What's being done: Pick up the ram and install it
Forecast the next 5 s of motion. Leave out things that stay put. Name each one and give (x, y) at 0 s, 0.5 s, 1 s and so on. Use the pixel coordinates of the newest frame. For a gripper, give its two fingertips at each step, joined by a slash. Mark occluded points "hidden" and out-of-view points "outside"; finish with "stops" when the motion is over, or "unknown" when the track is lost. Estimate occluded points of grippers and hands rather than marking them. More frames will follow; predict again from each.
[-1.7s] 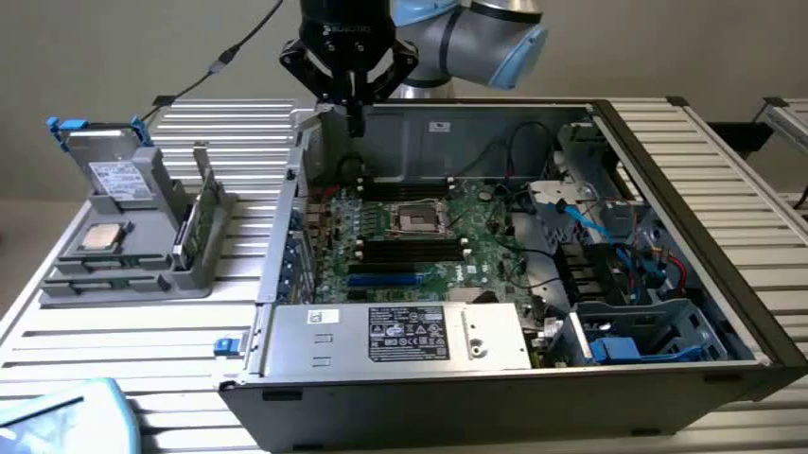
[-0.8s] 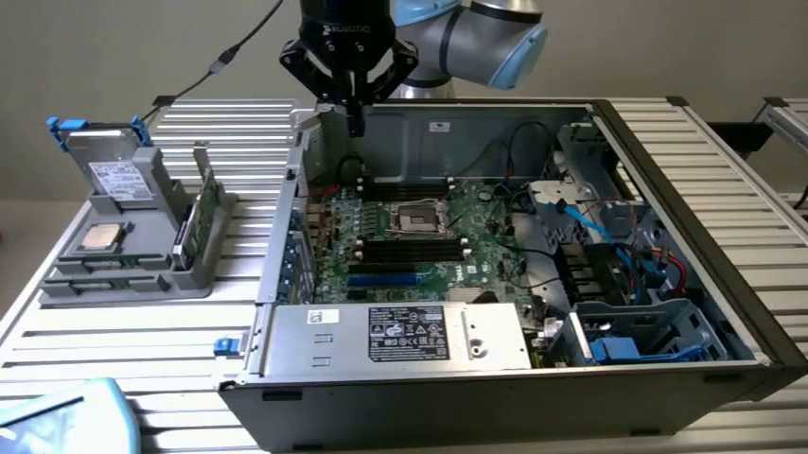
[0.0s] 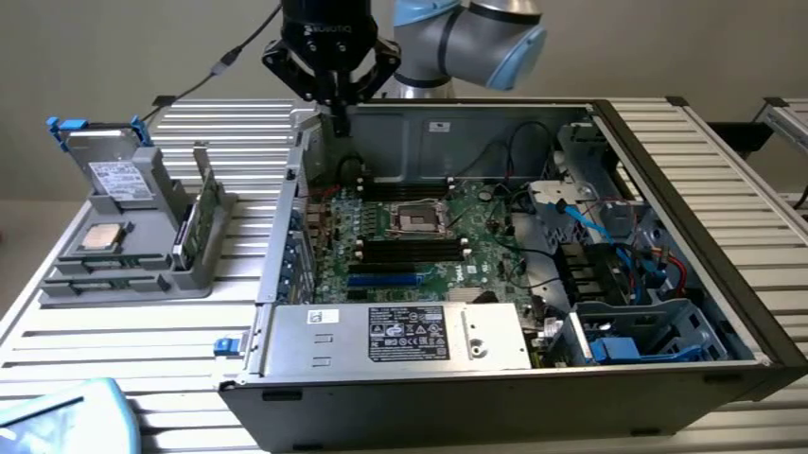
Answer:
black two-finger gripper: (340, 136)/(346, 136) (319, 137)/(325, 137) (298, 137)/(304, 137) (277, 139)/(283, 137) (256, 139)/(262, 138) (234, 139)/(240, 139) (210, 140)/(217, 139) (184, 141)/(191, 139) (158, 142)/(165, 140) (135, 143)/(141, 142) (113, 145)/(119, 144)

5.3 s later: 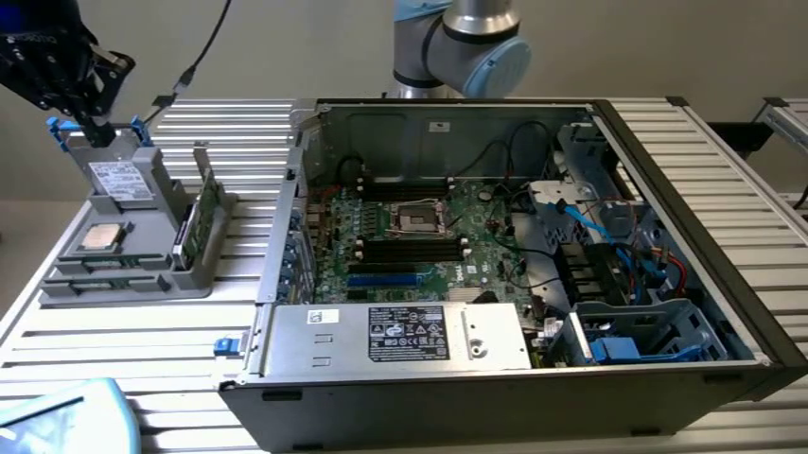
black two-finger gripper: (100, 146)/(106, 145) (78, 149)/(85, 147) (62, 151)/(68, 149) stops

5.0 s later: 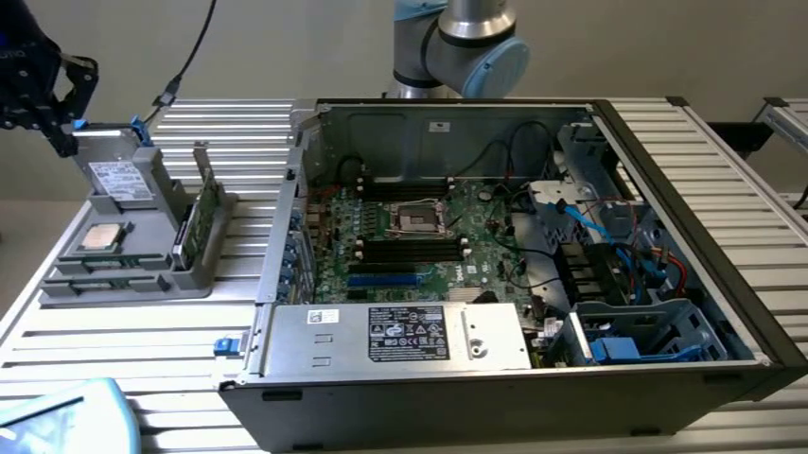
black two-finger gripper: (66, 156)/(72, 154) (66, 160)/(72, 157) (66, 162)/(72, 160) (65, 165)/(72, 162) (65, 167)/(71, 165) (68, 170)/(74, 168) (71, 173)/(77, 170) (74, 176)/(80, 172) (75, 178)/(80, 174) stops

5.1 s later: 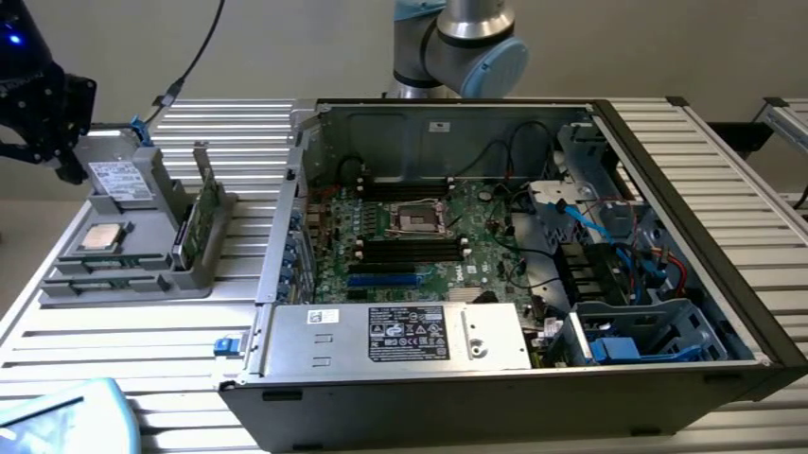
black two-finger gripper: (76, 184)/(81, 180) (76, 186)/(81, 183) (78, 189)/(83, 185) (82, 192)/(87, 188) (84, 195)/(89, 191) (86, 197)/(91, 193) (86, 198)/(91, 195) (87, 199)/(91, 196) (87, 201)/(91, 197) (83, 206)/(95, 193) (81, 210)/(93, 197)

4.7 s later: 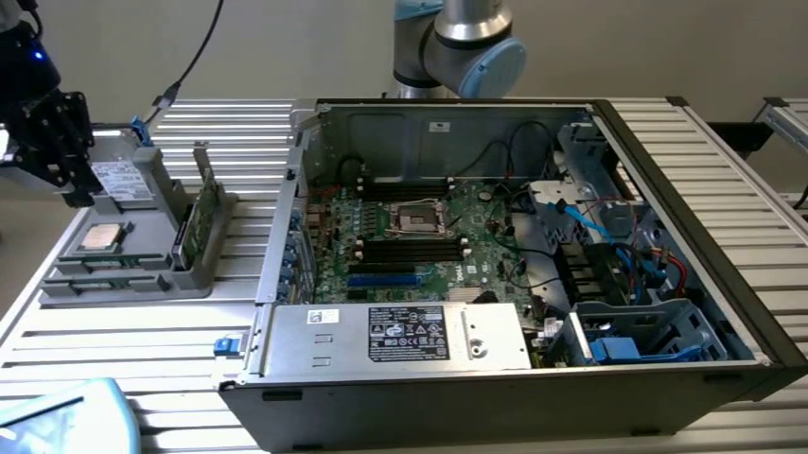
black two-finger gripper: (83, 206)/(95, 193) (79, 213)/(92, 199) (76, 222)/(89, 207) (74, 231)/(87, 216) (78, 239)/(90, 224) (82, 245)/(93, 230) (87, 251)/(97, 236) (90, 256)/(99, 240) (92, 260)/(102, 244) (95, 265)/(104, 249) (97, 269)/(106, 253)

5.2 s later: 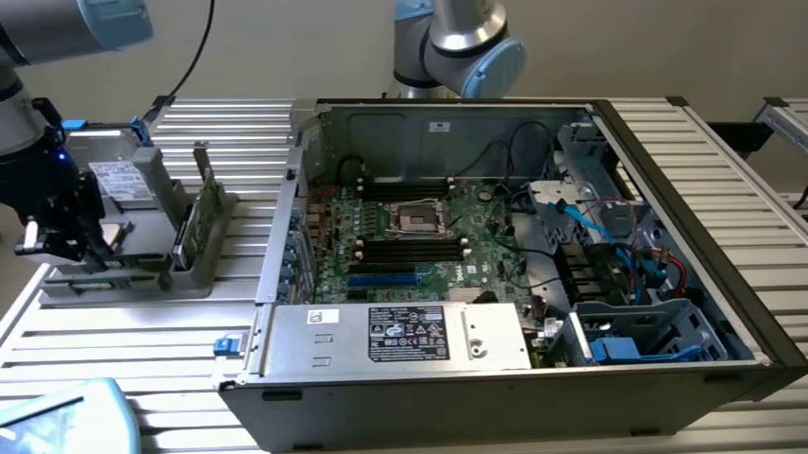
black two-finger gripper: (98, 271)/(107, 255) (102, 276)/(111, 259) (106, 281)/(115, 263) (110, 285)/(119, 268) (113, 290)/(121, 272) (116, 290)/(122, 275) stops

